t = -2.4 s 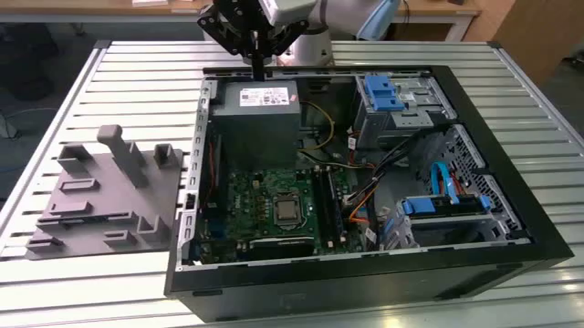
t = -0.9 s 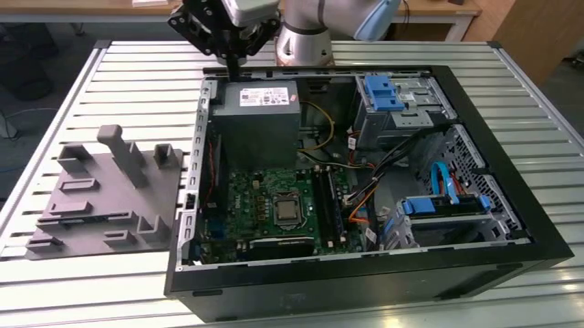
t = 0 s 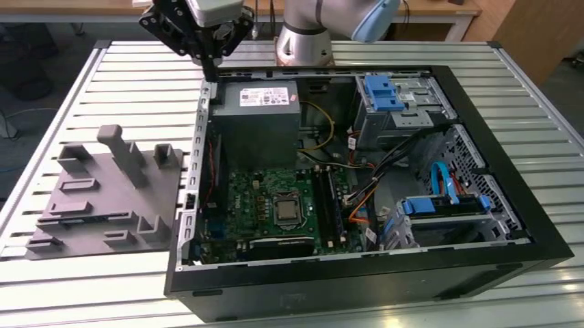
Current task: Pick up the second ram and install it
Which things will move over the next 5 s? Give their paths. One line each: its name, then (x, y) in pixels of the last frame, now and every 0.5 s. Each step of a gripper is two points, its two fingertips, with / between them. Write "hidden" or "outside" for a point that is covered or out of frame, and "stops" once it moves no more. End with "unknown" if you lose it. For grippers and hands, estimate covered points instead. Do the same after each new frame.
gripper: (215, 84)/(215, 84) (203, 84)/(203, 84) (193, 85)/(193, 85) (181, 85)/(181, 85) (173, 85)/(173, 85) (164, 86)/(163, 86) (154, 86)/(154, 86) (146, 86)/(146, 86) (138, 87)/(138, 87) (129, 87)/(129, 87) (119, 87)/(118, 87)

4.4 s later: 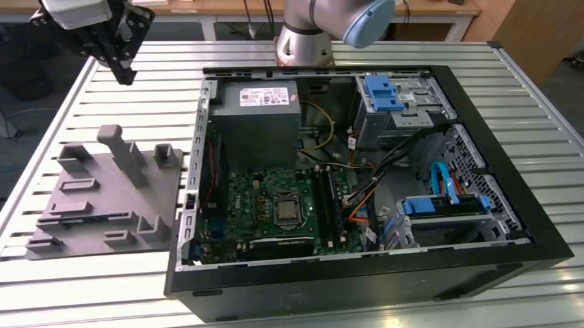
gripper: (131, 87)/(131, 87) (121, 87)/(121, 87) (109, 88)/(109, 88) (102, 88)/(102, 88) (96, 89)/(96, 89) (90, 89)/(90, 89) (83, 90)/(83, 90) (75, 90)/(75, 90) (68, 91)/(67, 91) (60, 91)/(60, 91) (55, 92)/(55, 92)

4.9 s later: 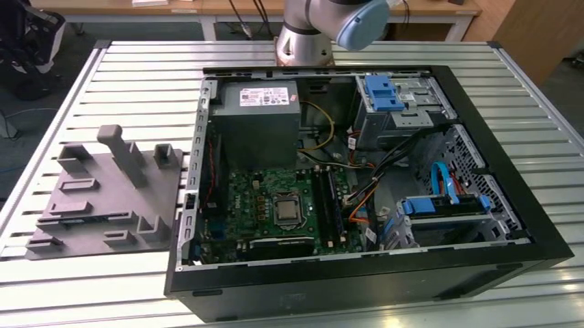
gripper: (56, 92)/(56, 92) (54, 92)/(54, 92) (54, 92)/(54, 92) (53, 94)/(53, 94) (52, 102)/(52, 102) (52, 108)/(52, 108) (52, 112)/(52, 112) (53, 115)/(53, 115) (54, 116)/(54, 116) (55, 118)/(55, 118) (56, 121)/(56, 121)

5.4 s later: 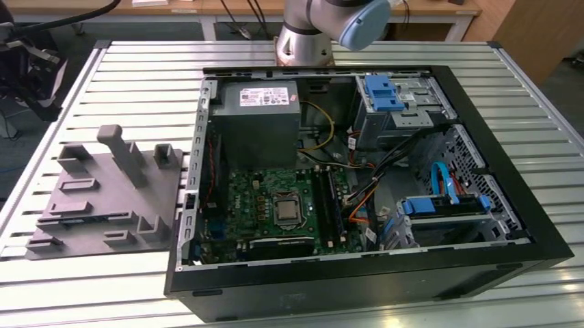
gripper: (58, 123)/(58, 123) (59, 126)/(59, 126) (61, 128)/(61, 128) (62, 130)/(62, 130) (64, 133)/(64, 133) (65, 135)/(65, 135) (66, 137)/(66, 137) (67, 139)/(67, 139) (68, 141)/(68, 141) (69, 144)/(69, 144) (70, 146)/(70, 146)

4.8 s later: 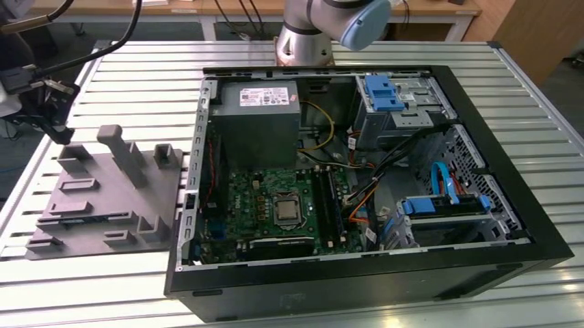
gripper: (70, 145)/(70, 145) (71, 148)/(71, 148) (72, 150)/(72, 150) (73, 152)/(73, 152) (74, 155)/(74, 155) (75, 157)/(75, 157) (76, 159)/(75, 159) (77, 161)/(76, 161) (77, 163)/(77, 163) (78, 166)/(78, 166) (79, 169)/(79, 169)

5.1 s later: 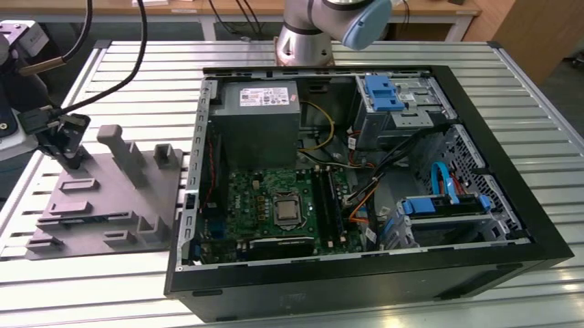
gripper: (79, 169)/(79, 169) (80, 174)/(80, 174) (80, 180)/(80, 180) (79, 187)/(79, 187) (81, 193)/(81, 193) (83, 199)/(83, 199) (84, 206)/(84, 206) (85, 212)/(85, 212) stops

